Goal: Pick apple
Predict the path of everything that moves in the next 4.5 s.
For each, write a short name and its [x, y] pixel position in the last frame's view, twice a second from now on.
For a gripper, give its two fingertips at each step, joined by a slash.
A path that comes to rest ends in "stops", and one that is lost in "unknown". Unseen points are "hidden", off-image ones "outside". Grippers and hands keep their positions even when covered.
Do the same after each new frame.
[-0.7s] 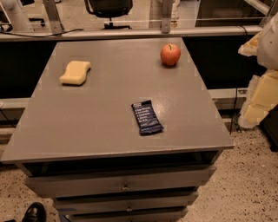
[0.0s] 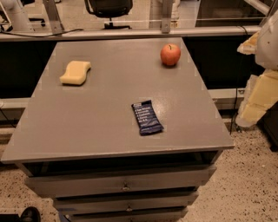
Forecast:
red apple: [170, 55] [170, 55] [170, 55] [170, 55] [170, 55] [170, 55] [170, 55] [169, 53] [167, 51] [166, 50]
robot gripper: [241, 123]/[238, 50] [223, 106]/[230, 45] [205, 88]/[221, 39] [196, 77]/[216, 39] [187, 65]/[211, 39] [178, 62]/[201, 40] [169, 59]/[190, 41] [165, 58]/[182, 42] [161, 57]/[173, 43] [159, 56]/[167, 44]

